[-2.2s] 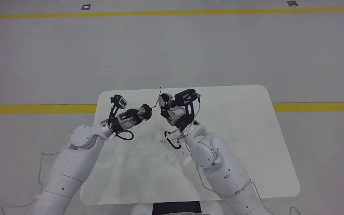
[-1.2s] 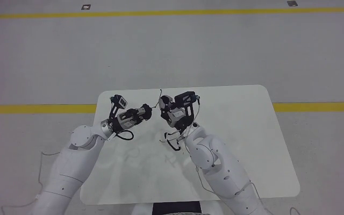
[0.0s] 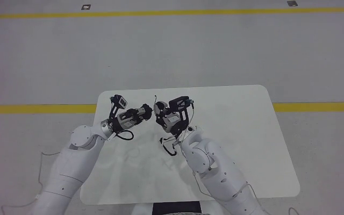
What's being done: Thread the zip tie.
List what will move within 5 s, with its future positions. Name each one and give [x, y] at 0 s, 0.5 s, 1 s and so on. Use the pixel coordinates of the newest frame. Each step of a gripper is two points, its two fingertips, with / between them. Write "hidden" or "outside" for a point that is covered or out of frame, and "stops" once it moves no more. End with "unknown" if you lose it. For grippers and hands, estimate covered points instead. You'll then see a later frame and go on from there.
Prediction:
black zip tie: [154, 105] [155, 105] [157, 104] [154, 98] [151, 92] [148, 86] [148, 85] [147, 85] [146, 86] [144, 87] [144, 89]
black zip tie: [146, 112] [147, 111] [147, 110] [145, 107] [143, 103] [141, 100] stops
robot's left gripper: [151, 109]/[151, 109] [151, 109]/[151, 109] [151, 109]/[151, 109] [151, 106]/[150, 106] [148, 103]/[148, 103] [144, 100]/[144, 99] stops
robot's right gripper: [154, 105]/[154, 105] [155, 105]/[155, 105] [150, 108]/[166, 102] [161, 111]/[187, 104] [157, 111]/[186, 99] [153, 109]/[185, 90] [152, 107]/[184, 87] [147, 107]/[176, 85] [151, 98]/[157, 93] [148, 98]/[155, 93] [152, 95]/[152, 95]

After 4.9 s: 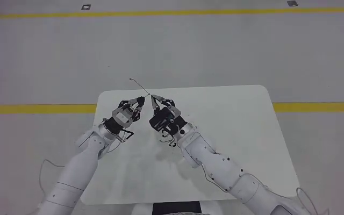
black zip tie: [143, 88] [148, 93] [158, 94] [153, 102] [153, 102] [153, 102] [153, 102] [153, 102] [156, 100] stops
robot's right gripper: [152, 95]/[152, 95] [157, 94]/[158, 94] [169, 92]/[169, 92] [174, 92]/[174, 92] [156, 108]/[177, 90] [147, 117]/[170, 95] [148, 107]/[160, 97] [152, 104]/[157, 99] [155, 102]/[155, 102] [164, 99]/[164, 99] [161, 104]/[161, 103]

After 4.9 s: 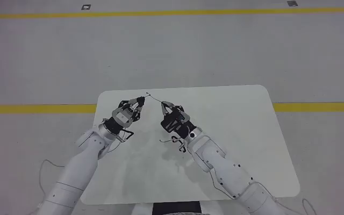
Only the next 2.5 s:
robot's right gripper: [162, 102]/[162, 102] [163, 106]/[163, 106] [163, 108]/[163, 108] [171, 106]/[171, 105] [179, 109]/[199, 96] [182, 107]/[215, 93]

